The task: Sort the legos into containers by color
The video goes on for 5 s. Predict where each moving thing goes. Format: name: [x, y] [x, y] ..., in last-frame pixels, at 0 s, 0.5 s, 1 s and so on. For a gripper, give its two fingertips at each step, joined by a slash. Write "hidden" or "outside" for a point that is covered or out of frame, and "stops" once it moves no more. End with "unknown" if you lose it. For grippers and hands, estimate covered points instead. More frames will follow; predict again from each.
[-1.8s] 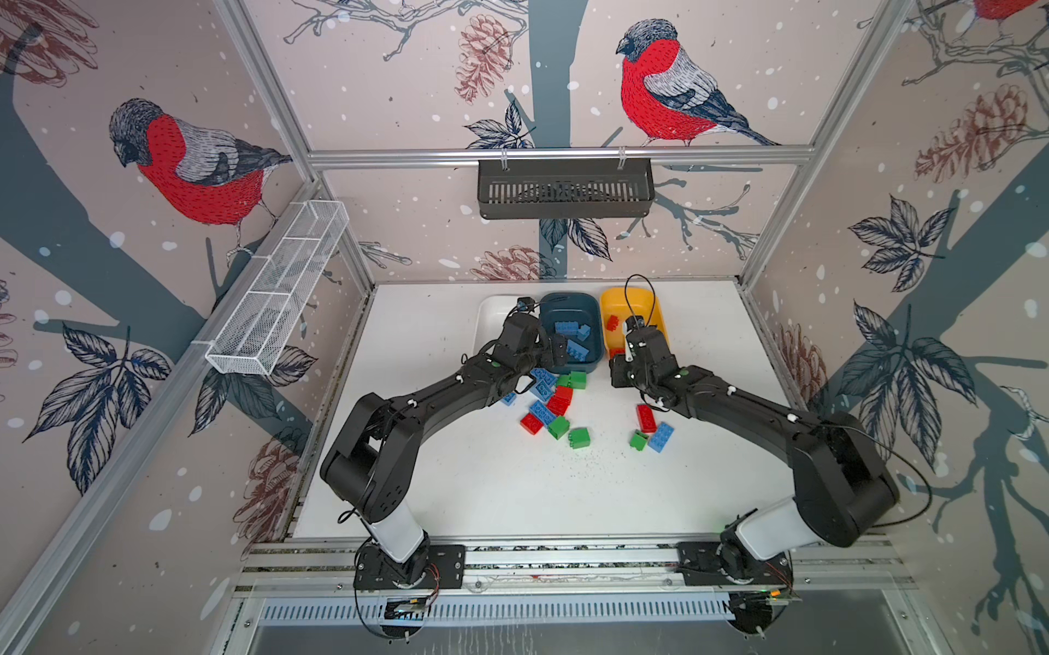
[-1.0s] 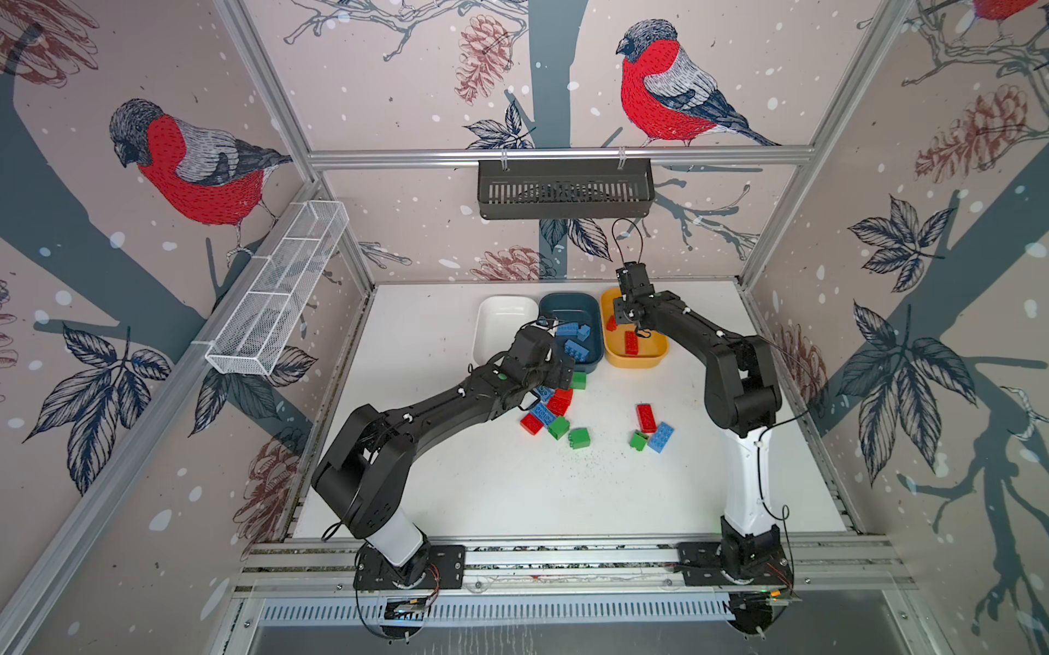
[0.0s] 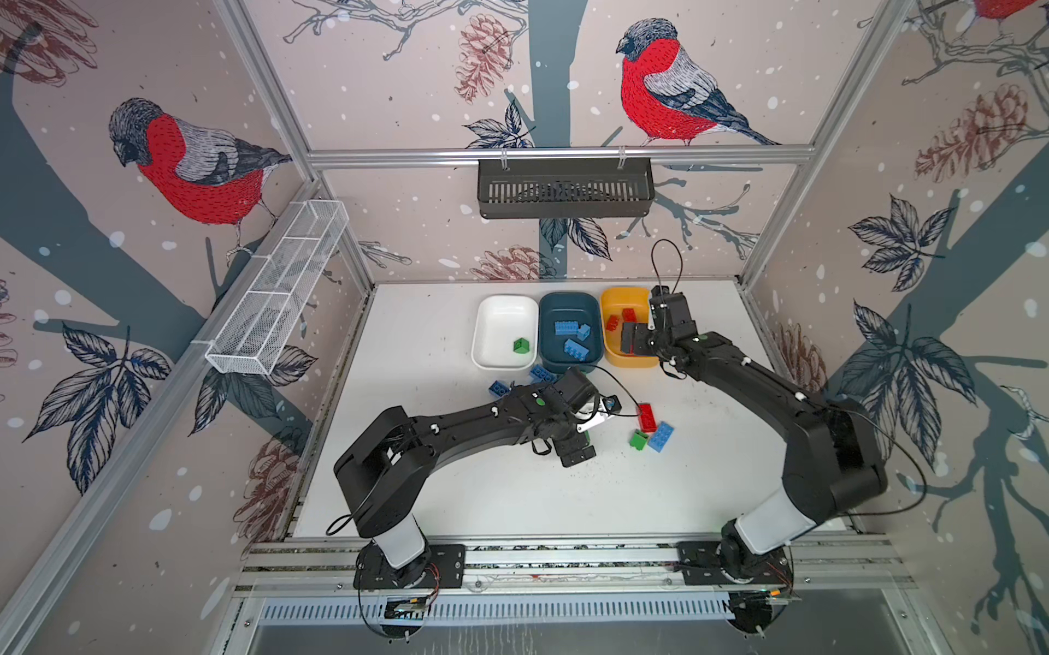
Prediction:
robot's left gripper: [574, 414]/[588, 454] [573, 425]/[582, 456] [577, 437]/[581, 450] [574, 413]/[580, 425] [543, 359]/[553, 365] [502, 337]/[513, 336] [498, 325]/[518, 319] [492, 323]/[524, 313] stops
robot's right gripper: [623, 333]/[660, 336] [645, 338]/[683, 347] [666, 342]/[703, 357] [637, 349]/[671, 357] [614, 354]/[647, 355] [600, 352]/[634, 351] [592, 363]/[626, 364] [591, 370]/[624, 374] [636, 405]/[666, 413] [652, 429]/[673, 437] [651, 433]/[666, 438]

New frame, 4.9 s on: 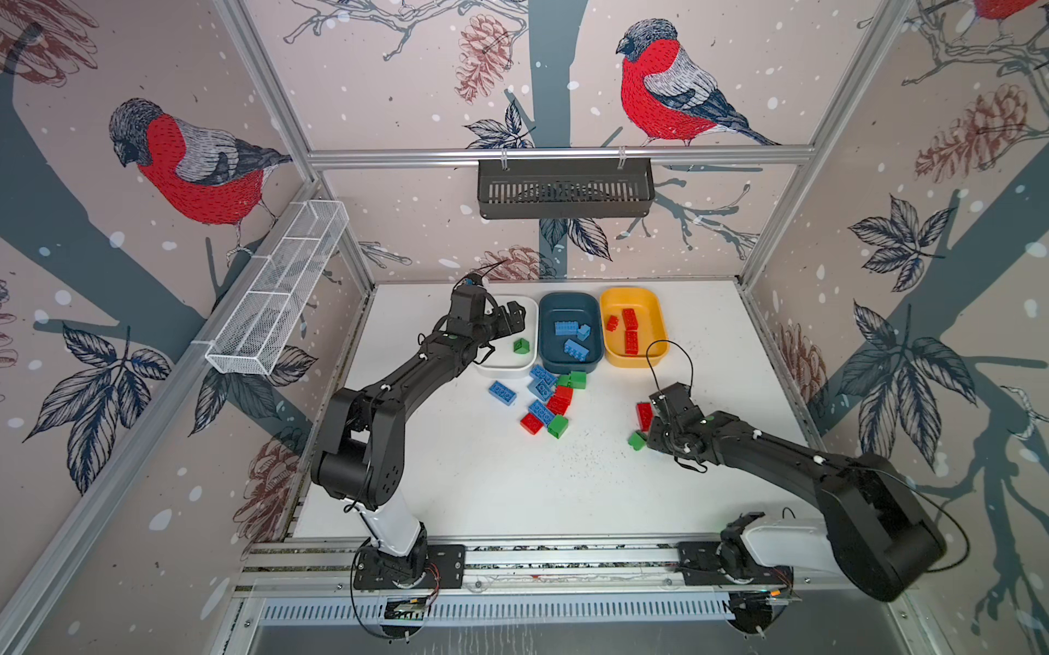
small green brick: [636, 440] [614, 446] stops
robot's left gripper: [492, 320]/[525, 311] [493, 321]/[525, 312] [489, 327]/[521, 317] [482, 335]/[516, 325] [486, 355]/[522, 346] [483, 383]/[518, 372] [486, 397]/[514, 387] [487, 398]/[509, 392] [496, 399]/[509, 397] [479, 397]/[492, 394] [513, 347]/[526, 345]
robot's right gripper: [651, 434]/[668, 441] [624, 431]/[636, 433] [580, 398]/[591, 397] [559, 339]/[570, 339] [553, 328]/[577, 328] [560, 343]/[593, 341] [564, 338]/[598, 338] [566, 340]/[600, 341] [566, 340]/[600, 341] [572, 350]/[605, 353] [581, 357]/[614, 364]

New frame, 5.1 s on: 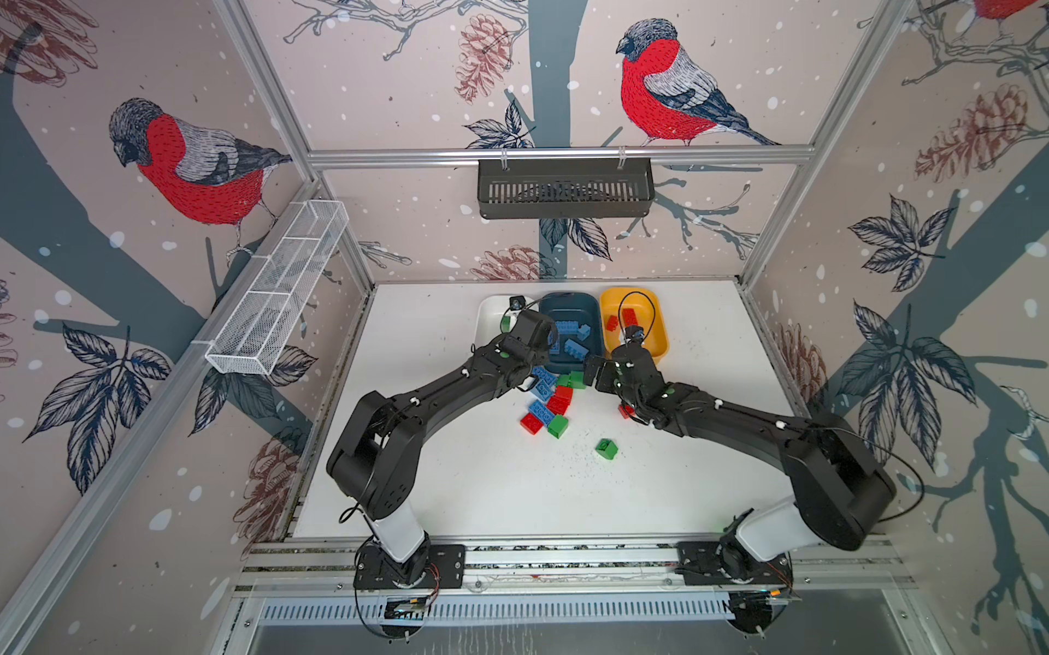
long red brick: [633, 406] [633, 406] hidden hidden hidden hidden hidden hidden hidden hidden [641, 329]
robot's left gripper: [523, 342]/[536, 341] [552, 325]/[564, 325] [553, 313]/[578, 314] [541, 321]/[577, 324] [540, 322]/[576, 325] [536, 325]/[572, 327] [529, 343]/[566, 343] [523, 374]/[560, 372] [517, 404]/[551, 404] [506, 407]/[541, 405] [509, 405]/[542, 398]
robot's right gripper: [585, 362]/[619, 370] [607, 385]/[643, 396] [616, 393]/[651, 407] [622, 400]/[649, 410] [631, 407]/[649, 413] [633, 408]/[644, 411] [629, 363]/[640, 365] [627, 321]/[637, 322] [627, 316]/[652, 318] [577, 348]/[603, 348] [553, 383]/[578, 384]

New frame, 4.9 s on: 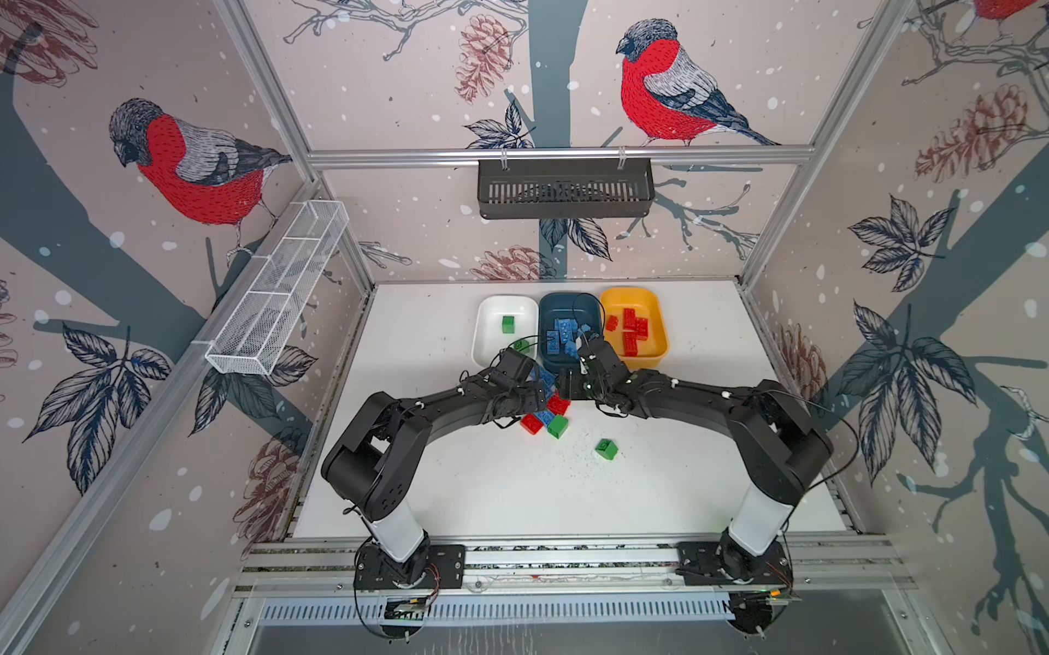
small red brick: [531, 422] [531, 422] [530, 427] [527, 437] stops
robot's left gripper: [509, 404]/[542, 398] [510, 405]/[540, 398] [518, 406]/[540, 404] [497, 419]/[520, 415] [497, 420]/[535, 415] [505, 424]/[543, 419] [508, 427]/[544, 423] [513, 426]/[540, 424] [520, 385]/[547, 384] [543, 324]/[569, 325] [560, 302]/[587, 306]
robot's right gripper: [556, 381]/[581, 382] [556, 390]/[575, 391] [562, 393]/[583, 393] [580, 393]/[595, 393] [611, 348]/[626, 350] [631, 306]/[646, 309] [604, 302]/[634, 306] [608, 305]/[641, 311] [613, 313]/[647, 320] [618, 311]/[653, 318] [624, 314]/[659, 322]

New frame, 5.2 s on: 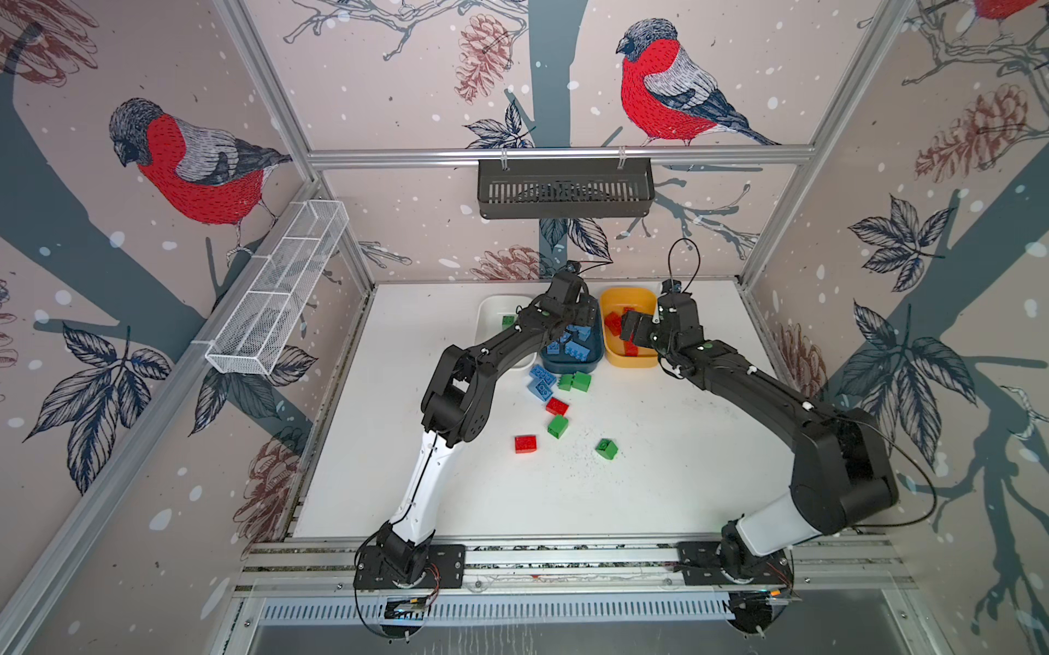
green brick: [557, 426] [557, 426] [557, 426] hidden hidden hidden hidden hidden hidden [498, 350] [498, 350]
robot's left gripper: [563, 299]/[593, 305] [558, 318]/[591, 328] [556, 384]/[586, 397] [555, 423]/[575, 433] [552, 425]/[564, 431] [519, 359]/[532, 359] [502, 341]/[515, 337] [488, 340]/[516, 330] [479, 343]/[513, 331] stops
robot's right gripper: [622, 318]/[657, 325] [616, 330]/[651, 337] [618, 329]/[652, 337] [616, 330]/[650, 337] [613, 330]/[647, 337] [600, 350]/[634, 355] [590, 377]/[623, 380] [572, 386]/[599, 384] [542, 403]/[566, 390] [542, 412]/[557, 402] [551, 407]/[560, 401]

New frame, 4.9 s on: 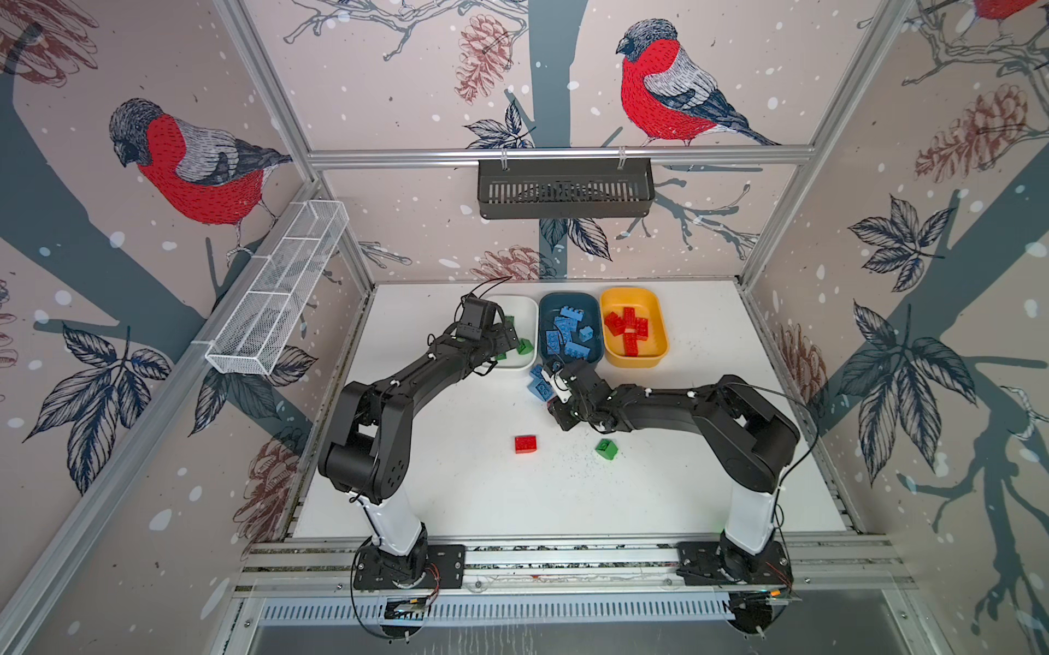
small red brick: hidden [577, 368] hidden hidden [620, 349] stops
robot's left gripper: [478, 345]/[512, 333] [488, 350]/[523, 340] [511, 372]/[549, 369] [525, 392]/[560, 390] [525, 388]/[556, 388] [527, 388]/[552, 388] [520, 394]/[544, 394] [528, 393]/[540, 393] [544, 362]/[558, 362] [552, 333]/[564, 334] [554, 320]/[568, 321]
robot's right gripper: [550, 409]/[559, 403] [576, 367]/[586, 363] [618, 331]/[629, 333] [613, 331]/[626, 334] [610, 330]/[635, 337] [608, 329]/[640, 338] [612, 324]/[645, 333] [617, 327]/[650, 336] [648, 334]/[685, 345] [659, 334]/[693, 348] [653, 329]/[687, 340]

